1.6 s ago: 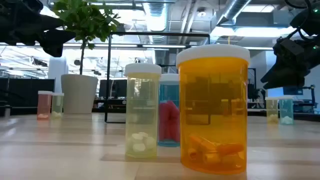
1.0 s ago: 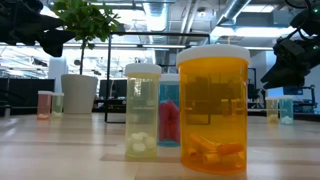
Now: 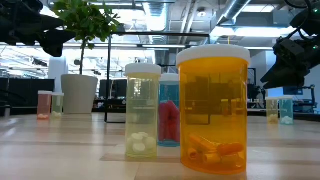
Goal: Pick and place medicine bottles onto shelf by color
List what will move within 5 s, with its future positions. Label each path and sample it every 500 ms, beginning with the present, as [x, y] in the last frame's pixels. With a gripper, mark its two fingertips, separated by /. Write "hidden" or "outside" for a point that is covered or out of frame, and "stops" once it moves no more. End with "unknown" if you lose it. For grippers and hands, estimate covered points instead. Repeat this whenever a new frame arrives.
robot's left gripper: [74, 35]/[63, 24] [80, 41]/[76, 30] [81, 49]/[80, 35] [81, 46]/[80, 31] [85, 34]/[84, 17] [99, 25]/[103, 10] [94, 60]/[105, 52] [53, 80]/[70, 79] [49, 80]/[69, 81] [46, 89]/[74, 90] [43, 99]/[72, 99]

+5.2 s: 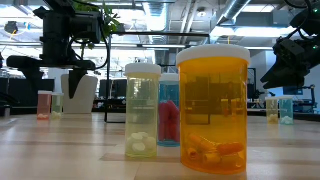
small pale green pill bottle: [58, 105] [58, 105] [58, 105] [69, 100] [94, 84] [131, 78] [139, 87] [143, 92] [141, 92] stops
robot's left gripper: [42, 99]/[71, 99] [47, 99]/[68, 99] [56, 99]/[65, 99] [70, 91]/[78, 90] [96, 75]/[103, 75] [132, 73]/[138, 72] [145, 89]/[151, 89] [143, 90]/[149, 90] [141, 90]/[148, 90] [140, 91]/[151, 89] [139, 70]/[153, 68]

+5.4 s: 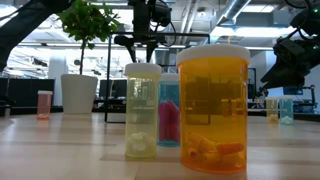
small red pill bottle: [45, 105] [45, 105] [45, 105] [45, 105] [45, 105] [45, 105] [45, 105] [46, 105] [70, 94] [94, 86] [113, 87]
robot's left gripper: [135, 64]/[146, 64] [109, 50]/[117, 51] [63, 70]/[74, 70] [39, 77]/[55, 78] [33, 89]/[58, 93] [32, 104]/[54, 107] [40, 105]/[53, 107] [45, 103]/[55, 105] [56, 98]/[64, 99] [101, 82]/[107, 82] [134, 82]/[140, 82]

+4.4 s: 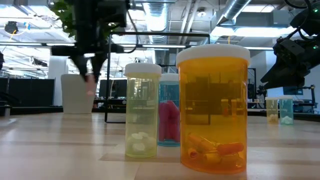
small red pill bottle: [90, 85] [109, 87] [128, 89] [143, 90] stops
robot's left gripper: [93, 82]/[100, 82] [129, 81]/[135, 81] [142, 90]/[147, 90] [141, 91]/[146, 91] [142, 91]/[147, 91] [141, 92]/[147, 92] [140, 92]/[150, 92] [138, 69]/[149, 68] [122, 42]/[133, 43] [104, 44]/[115, 44] [94, 52]/[102, 45]

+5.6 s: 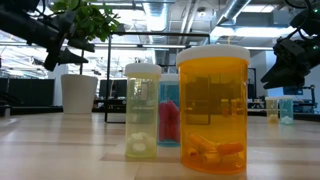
robot's left gripper: [88, 63]/[94, 54] [79, 78]/[86, 70] [79, 78]/[86, 69] [79, 79]/[86, 69] [77, 81]/[84, 72] stops
robot's right gripper: [261, 85]/[265, 92] [261, 85]/[265, 92] [261, 85]/[265, 92] [253, 76]/[259, 84] [248, 57]/[253, 70] [242, 45]/[246, 58] [231, 64]/[238, 75] [228, 68]/[239, 76] [235, 86]/[248, 92] [233, 87]/[246, 91] [231, 97]/[246, 98]

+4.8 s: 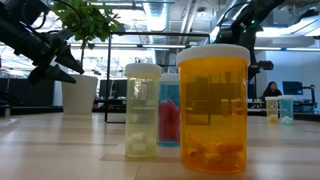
small translucent pill bottle: [235, 107] [235, 107] [235, 107] [234, 107] [233, 107] [227, 102] [220, 92] [204, 89] [185, 89] [171, 93] [167, 94]
robot's right gripper: [231, 92]/[245, 94] [232, 98]/[249, 99] [231, 103]/[248, 105] [229, 107]/[246, 109] [229, 107]/[242, 109] [230, 107]/[237, 108] [218, 90]/[224, 91] [199, 86]/[205, 87] [178, 86]/[184, 88] [169, 90]/[176, 92] [172, 91]/[179, 93]

